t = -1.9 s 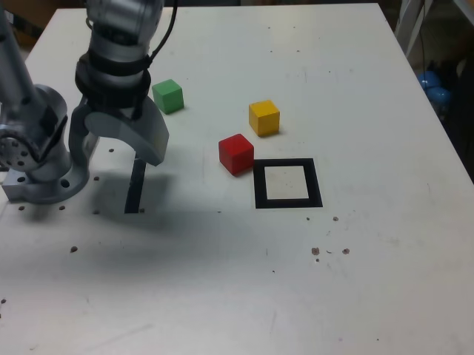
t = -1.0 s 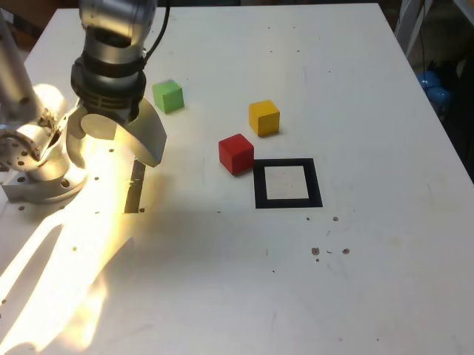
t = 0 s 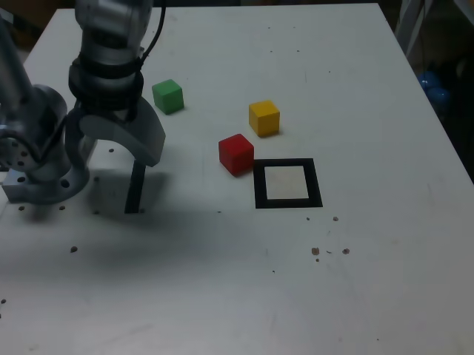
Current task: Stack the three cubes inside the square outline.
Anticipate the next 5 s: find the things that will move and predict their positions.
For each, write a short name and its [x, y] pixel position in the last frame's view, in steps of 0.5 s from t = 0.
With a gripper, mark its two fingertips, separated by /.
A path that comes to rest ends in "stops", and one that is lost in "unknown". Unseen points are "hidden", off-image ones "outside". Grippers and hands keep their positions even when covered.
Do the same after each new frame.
gripper: [154, 173]/[89, 156] [153, 173]/[88, 156] [153, 174]/[88, 156] [153, 174]/[88, 156] [153, 174]/[88, 156] [150, 175]/[84, 158] [145, 176]/[79, 159] [170, 167]/[101, 154] [225, 131]/[154, 121] [273, 128]/[208, 120] [260, 146]/[207, 146]

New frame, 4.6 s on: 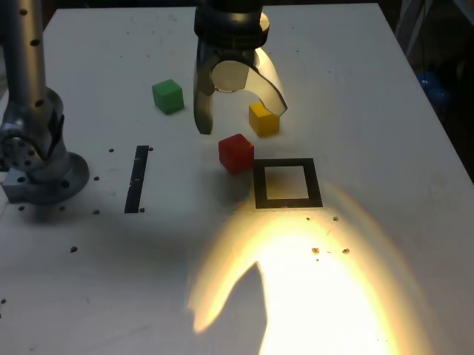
red cube: [236, 154] [236, 154] [236, 154] [240, 153] [257, 149] [293, 168] [286, 164] [281, 163] [281, 171] stops
gripper: [273, 131]/[210, 125] [258, 149]/[207, 149] [253, 160]/[216, 162] [237, 160]/[218, 161] [258, 154]/[242, 155] [296, 174]/[279, 173] [295, 170]/[274, 169] [302, 171]/[267, 167] [321, 173]/[267, 167] [303, 102]/[241, 100] [283, 87]/[233, 88]

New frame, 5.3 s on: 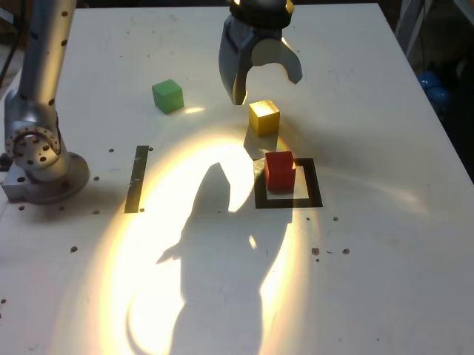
yellow cube: [264, 118] [264, 118] [265, 118] [265, 117] [266, 115] [269, 127] [272, 139] [273, 145] [276, 147] [279, 150] [280, 149]
gripper: [287, 95]/[239, 96] [284, 108]/[238, 107] [277, 119]/[240, 119] [278, 128]/[255, 130] [266, 125]/[253, 126] [280, 124]/[263, 122] [271, 151]/[253, 149] [277, 155]/[258, 153] [288, 160]/[264, 158] [314, 165]/[263, 158] [311, 139]/[250, 132]

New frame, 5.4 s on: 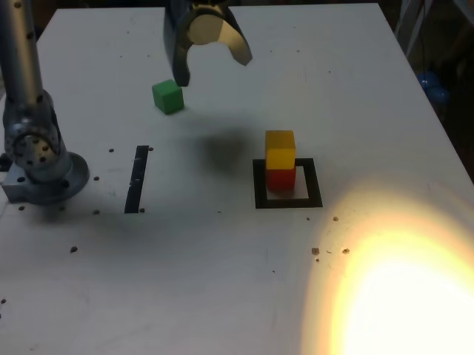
green cube: [168, 97] [168, 97] [168, 97] [172, 96] [185, 88] [214, 70] [256, 62] [262, 85] [268, 108] [272, 118] [275, 124]
gripper: [240, 76]/[184, 76] [186, 73]/[143, 79] [185, 93]/[150, 97] [178, 105]/[157, 107] [177, 107]/[163, 108] [220, 82]/[203, 82] [263, 77]/[243, 76] [284, 111]/[264, 108] [274, 121]/[254, 118] [275, 134]/[254, 130] [283, 137]/[259, 133]

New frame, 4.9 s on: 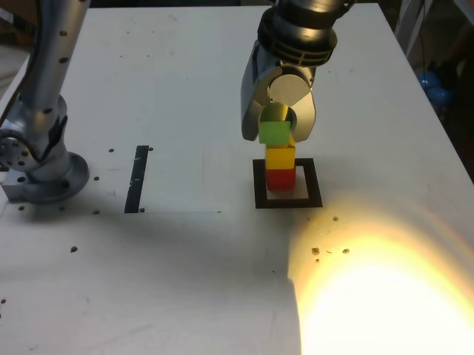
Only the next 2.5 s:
gripper: [282, 137]/[258, 132] [307, 142]/[260, 133] [317, 141]/[258, 129] [262, 101]/[192, 89] [183, 139]/[114, 113] [154, 179]/[90, 154]

